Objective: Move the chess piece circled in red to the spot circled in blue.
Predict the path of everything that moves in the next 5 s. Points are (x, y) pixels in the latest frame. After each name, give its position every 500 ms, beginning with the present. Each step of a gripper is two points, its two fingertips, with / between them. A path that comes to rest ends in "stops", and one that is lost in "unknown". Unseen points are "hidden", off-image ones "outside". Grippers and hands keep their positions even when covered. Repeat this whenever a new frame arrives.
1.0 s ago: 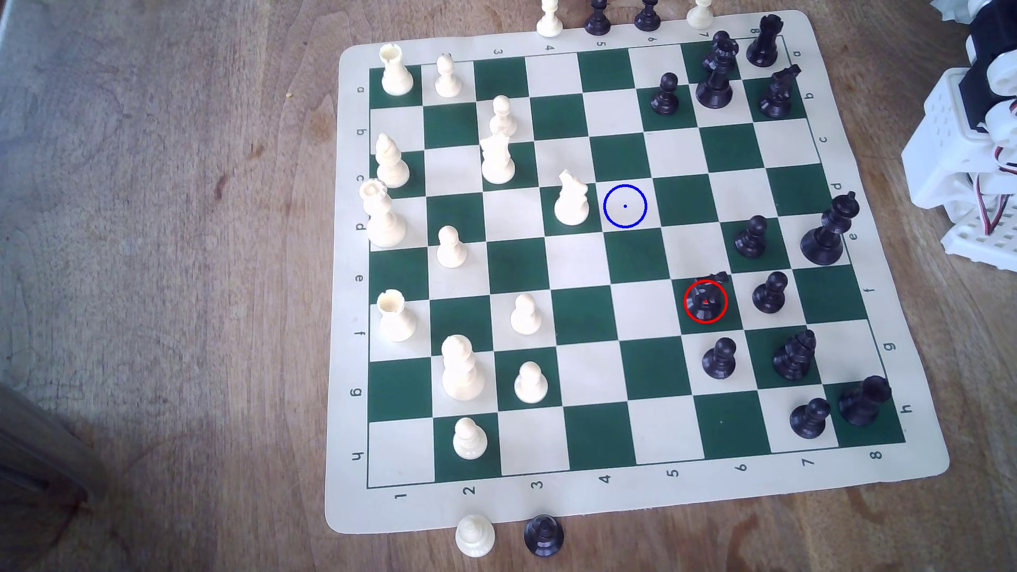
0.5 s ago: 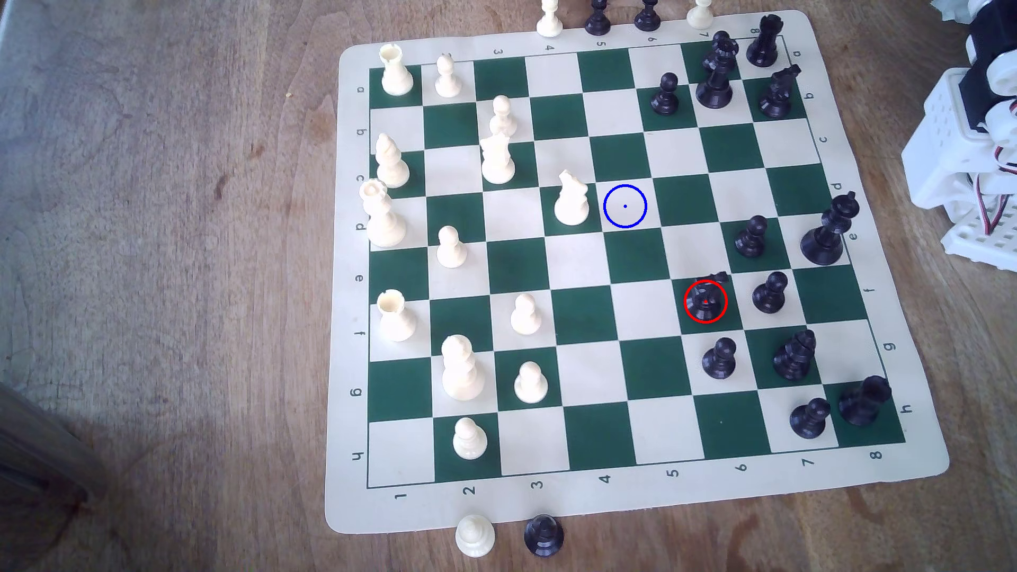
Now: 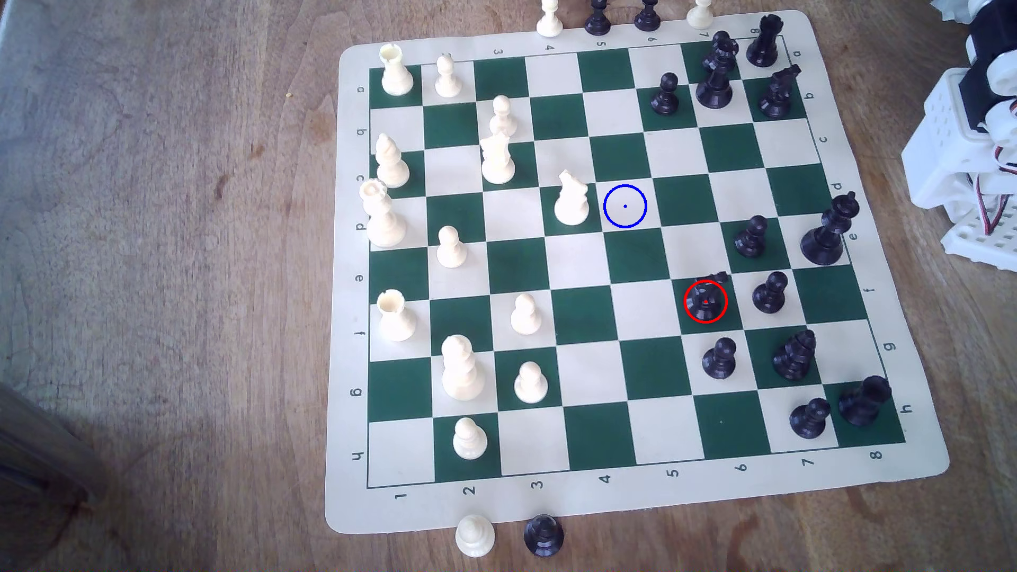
black chess knight: (707, 296) (707, 296) (707, 296) (707, 296) (707, 296) (707, 296) (707, 296) (706, 294) (707, 289) (673, 218) (643, 194)
gripper: outside outside outside (680, 136)/(692, 172) (746, 238)/(762, 264) (717, 257)/(733, 286) (705, 270)/(720, 297) (697, 278)/(706, 295) (704, 284)/(707, 288) (673, 208)/(675, 212) (635, 172)/(636, 176)

